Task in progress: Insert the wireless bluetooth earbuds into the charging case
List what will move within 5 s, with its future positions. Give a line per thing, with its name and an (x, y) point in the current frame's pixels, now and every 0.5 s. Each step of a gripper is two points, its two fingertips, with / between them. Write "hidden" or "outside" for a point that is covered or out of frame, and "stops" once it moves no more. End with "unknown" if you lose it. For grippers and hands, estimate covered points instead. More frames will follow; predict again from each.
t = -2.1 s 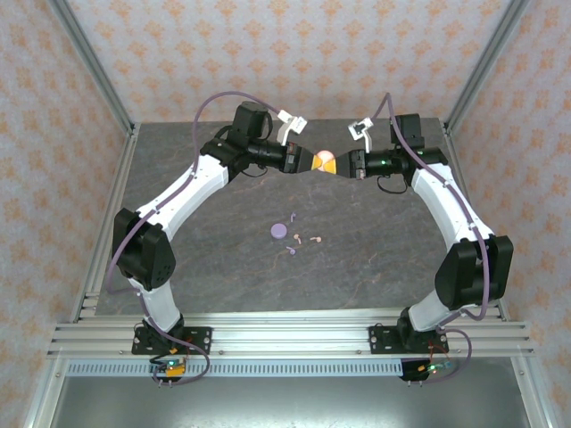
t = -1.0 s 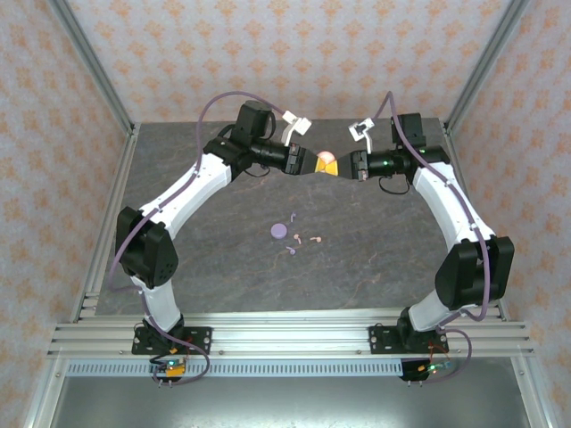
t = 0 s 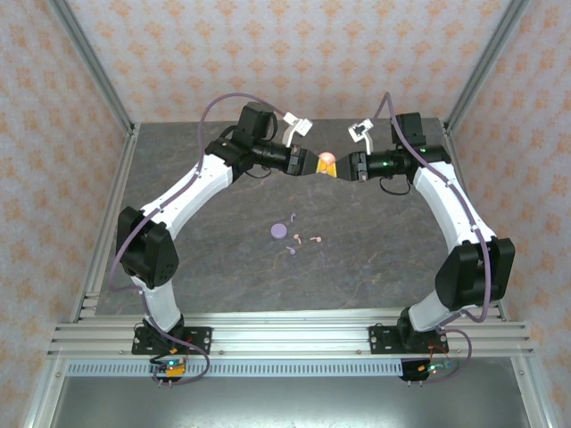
pink charging case: (327, 162) (326, 162) (326, 162) (325, 164) (322, 172) (321, 176) (321, 177) (321, 179) (314, 187) (308, 190) (304, 191)
robot's left gripper: (321, 165)/(324, 166) (320, 165)/(325, 166) (321, 166)/(327, 168) (323, 167)/(326, 168) (318, 174)/(321, 176) (319, 177)/(321, 180) (319, 178)/(320, 182) (319, 182)/(320, 186) (313, 190)/(315, 194) (304, 193)/(306, 197) (301, 195)/(304, 200)
robot's right gripper: (328, 171)/(331, 170) (328, 171)/(330, 171) (329, 172)/(330, 171) (329, 172)/(332, 171) (334, 168)/(342, 165) (327, 177)/(335, 172) (326, 177)/(335, 173) (328, 171)/(339, 168) (343, 171)/(358, 169) (335, 221)/(344, 222) (315, 232)/(319, 232)

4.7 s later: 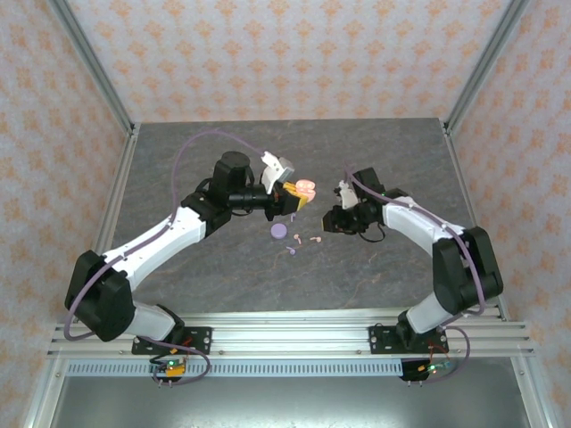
pink earbud: (316, 239) (316, 239) hidden (319, 240) (319, 239) (319, 239) (319, 239) (319, 239) (320, 239) (324, 237) (327, 236)
robot's right gripper: (324, 228)/(330, 229) (312, 235)/(316, 236) (313, 243)/(318, 243) (319, 240)/(323, 240) (319, 235)/(324, 235) (313, 233)/(324, 232) (312, 235)/(322, 234) (312, 237)/(321, 236) (312, 238)/(321, 236) (315, 238)/(322, 236) (320, 235)/(325, 234)

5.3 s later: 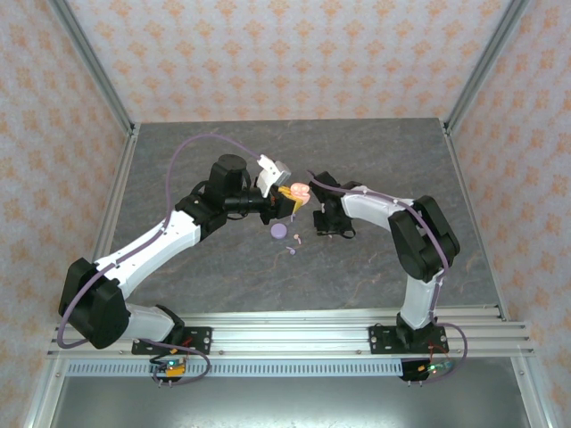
pink earbud: (329, 235) (329, 235) (329, 235) (323, 221) (318, 209) (313, 200) (308, 193) (302, 191) (301, 192) (301, 192) hidden
robot's right gripper: (324, 231)/(332, 231) (323, 232)/(332, 231) (326, 231)/(331, 230) (324, 219)/(329, 220) (316, 203)/(320, 204) (311, 195)/(315, 196) (306, 184)/(309, 185) (300, 184)/(304, 185) (299, 185)/(303, 186) (298, 185)/(304, 186) (299, 186)/(310, 188)

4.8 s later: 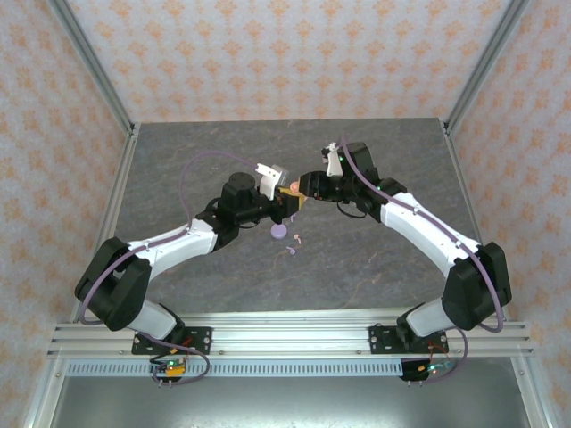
pink charging case: (299, 193) (296, 193) (292, 196) (287, 198) (283, 200) stops
pink earbud: hidden (300, 192) (295, 194) (291, 196) (286, 199) stops
pink earbud: (297, 238) (297, 238) (297, 238) (297, 238) (297, 238) hidden hidden hidden hidden hidden (319, 233)
robot's left gripper: (298, 195)/(302, 198) (295, 197)/(299, 200) (286, 197)/(290, 200) (283, 204)/(287, 207) stops
robot's right gripper: (299, 185)/(308, 186) (308, 180)/(320, 181) (320, 197)/(332, 199) (307, 228)/(316, 228) (300, 240)/(309, 239) (296, 239)/(304, 238) (298, 236)/(302, 236) (314, 230)/(318, 230) (315, 233)/(326, 232) (311, 230)/(321, 229) (313, 230)/(322, 228)

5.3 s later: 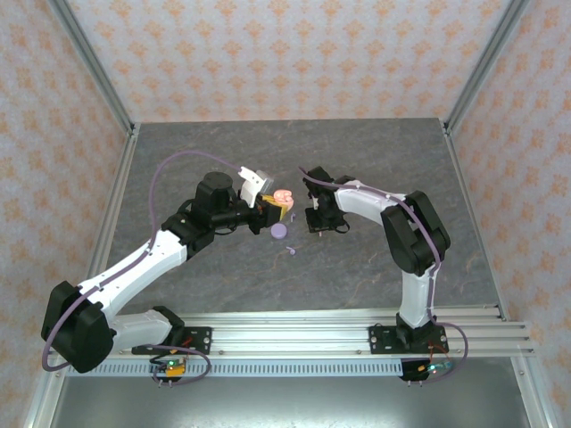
pink charging case: (283, 200) (282, 199) (279, 200) (280, 200) (289, 203) (295, 204) (297, 202) stops
pink earbud: (286, 199) (285, 198) (284, 198) (284, 197) (293, 201) (300, 203) (302, 202) hidden hidden hidden hidden
pink earbud: (319, 233) (318, 234) (309, 221) (302, 210) (297, 200) (294, 198) (294, 199) hidden hidden (295, 197) (295, 196)
robot's left gripper: (282, 204)/(285, 207) (280, 203)/(284, 206) (278, 205)/(282, 207) (278, 205)/(282, 207) (287, 209)/(291, 212) (296, 206)/(299, 209) stops
robot's right gripper: (315, 229)/(322, 228) (313, 230)/(319, 229) (307, 220)/(313, 221) (298, 202)/(302, 202) (295, 191)/(299, 192) (293, 191)/(298, 191) (293, 192)/(299, 192) (294, 192)/(300, 192) (293, 192)/(302, 191) (296, 192)/(306, 191) (298, 194)/(307, 193)

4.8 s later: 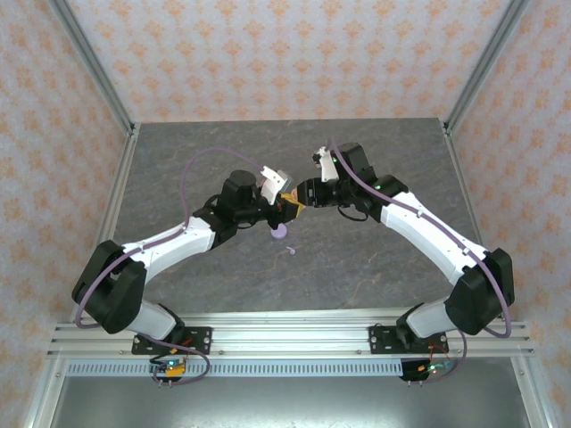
pink charging case: (299, 199) (299, 199) (299, 200) (300, 200) (303, 201) (307, 202) (310, 199) (310, 202) (306, 192) (302, 178) hidden
robot's left gripper: (298, 202)/(301, 205) (297, 203)/(300, 206) (298, 204)/(301, 207) (298, 204)/(301, 207) (302, 204)/(305, 208) (305, 207)/(307, 210) (309, 202)/(311, 206) (309, 204)/(311, 207) (305, 205)/(307, 208) (299, 182)/(303, 183) (295, 182)/(300, 182)
robot's right gripper: (298, 194)/(307, 193) (297, 194)/(306, 193) (296, 195)/(303, 194) (296, 193)/(303, 193) (322, 182)/(327, 182) (311, 192)/(314, 192) (313, 194)/(315, 194) (316, 193)/(319, 194) (318, 189)/(320, 189) (334, 190)/(338, 191) (336, 197)/(339, 197)

